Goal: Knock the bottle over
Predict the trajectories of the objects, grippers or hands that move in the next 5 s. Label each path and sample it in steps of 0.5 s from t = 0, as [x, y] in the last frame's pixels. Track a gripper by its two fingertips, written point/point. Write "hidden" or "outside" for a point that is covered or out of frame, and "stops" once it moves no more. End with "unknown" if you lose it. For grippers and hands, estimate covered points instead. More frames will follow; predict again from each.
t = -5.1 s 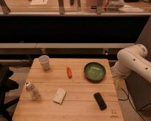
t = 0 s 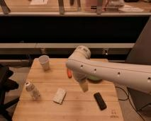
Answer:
robot's right gripper: [84, 91]/[74, 76] [80, 94]/[70, 79] [77, 95]/[70, 84] [70, 94]/[67, 89] [71, 94]/[70, 93] [65, 97]/[64, 96] [60, 98]/[59, 97] [54, 100]/[53, 99] [49, 101]/[48, 100] [43, 105]/[42, 104] [37, 107]/[36, 106]

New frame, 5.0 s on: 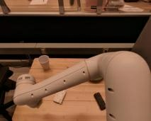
robot's right gripper: [37, 107]/[36, 106] [35, 106]/[34, 105] [34, 105]/[32, 104] [34, 103]/[32, 102] [34, 102]/[32, 101] [33, 101]/[32, 100] [31, 101]/[30, 101] [30, 101]/[29, 100] [29, 101]/[27, 100] [27, 101]/[26, 100] [26, 101]/[25, 100]

